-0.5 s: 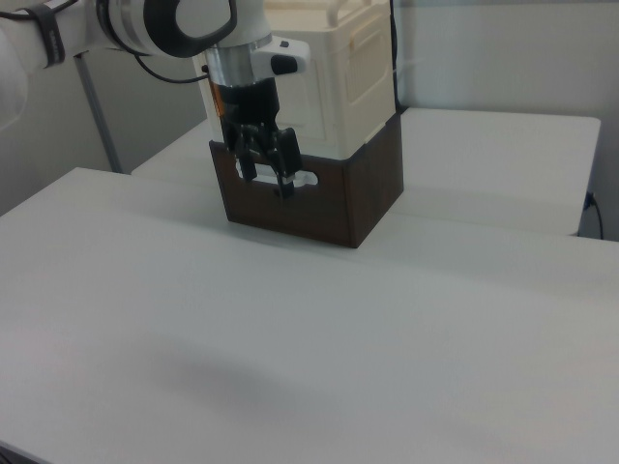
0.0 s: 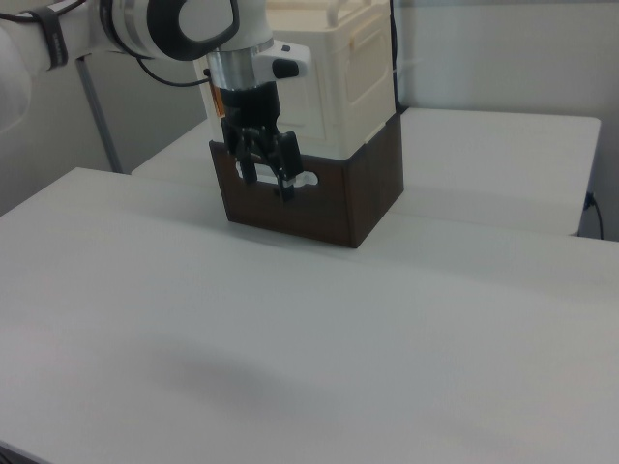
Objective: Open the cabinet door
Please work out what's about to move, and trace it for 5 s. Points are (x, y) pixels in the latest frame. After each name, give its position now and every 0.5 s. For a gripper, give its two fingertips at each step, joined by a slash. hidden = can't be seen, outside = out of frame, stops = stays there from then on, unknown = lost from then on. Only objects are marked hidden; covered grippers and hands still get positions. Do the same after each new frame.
gripper: (288, 198)/(254, 183) (288, 198)/(253, 183) (290, 197)/(251, 184) (291, 203)/(251, 191) (292, 192)/(252, 181) (281, 163)/(242, 155) (240, 128)/(201, 125) (218, 87)/(180, 83) (225, 86)/(192, 84) (226, 80)/(195, 80) (219, 85)/(202, 85)

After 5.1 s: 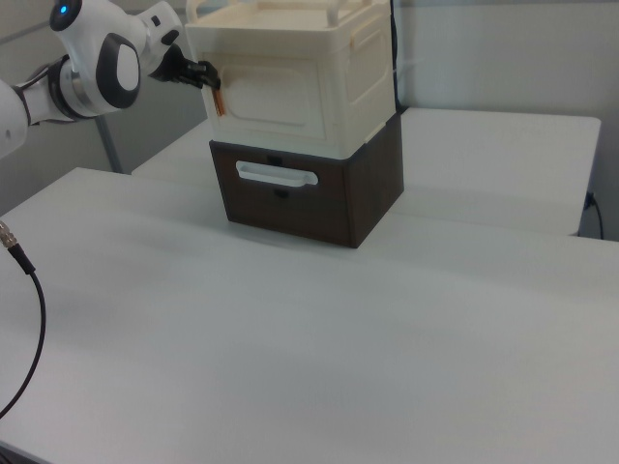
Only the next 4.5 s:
cream cabinet door with orange handle: (266, 96) (266, 96) (266, 96) (266, 98) (265, 104) (270, 114) (276, 125) (282, 130) (288, 132) (295, 133)
gripper: (219, 84)/(203, 84) (221, 86)/(211, 86) (222, 88)/(214, 89) (219, 91)/(212, 91) (210, 105)/(203, 105) (210, 135)/(189, 135) (236, 172)/(193, 165) (228, 179)/(184, 169) (236, 177)/(196, 165) (243, 183)/(204, 170)

